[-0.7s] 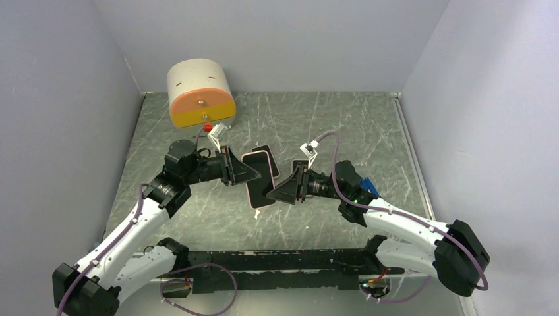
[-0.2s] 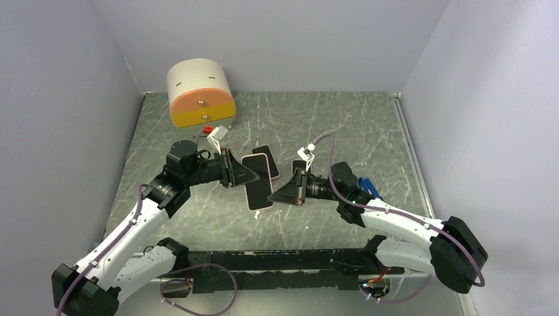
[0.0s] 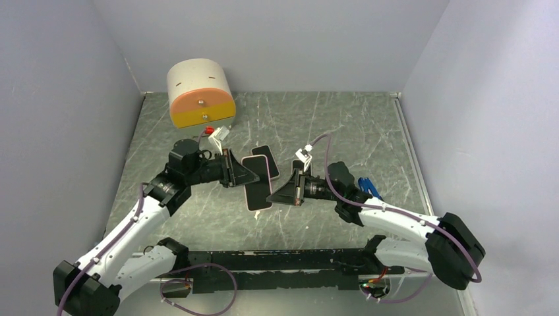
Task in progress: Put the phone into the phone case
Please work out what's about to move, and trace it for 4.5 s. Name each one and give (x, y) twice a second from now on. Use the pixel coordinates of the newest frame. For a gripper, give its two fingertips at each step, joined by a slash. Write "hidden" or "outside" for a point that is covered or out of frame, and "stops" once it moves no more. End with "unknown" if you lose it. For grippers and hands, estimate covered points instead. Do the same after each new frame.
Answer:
phone in pink case: (257, 182) (257, 183) (257, 184) (257, 184) (252, 183) (245, 181) (238, 184) stops
robot's left gripper: (258, 177)/(259, 177) (261, 180)/(262, 180) (260, 179)/(262, 178) (252, 181)/(255, 180) (231, 179)/(249, 177) (203, 173)/(227, 174) (192, 170)/(217, 172) (194, 171)/(219, 172) (198, 172)/(222, 173) (209, 173)/(232, 174)
robot's right gripper: (267, 198)/(267, 198) (265, 192)/(267, 191) (262, 191)/(262, 191) (261, 191)/(262, 191) (258, 188)/(258, 188) (249, 185)/(250, 186) (239, 188)/(240, 188) (236, 181)/(252, 184) (260, 163)/(281, 163) (299, 165)/(320, 165)

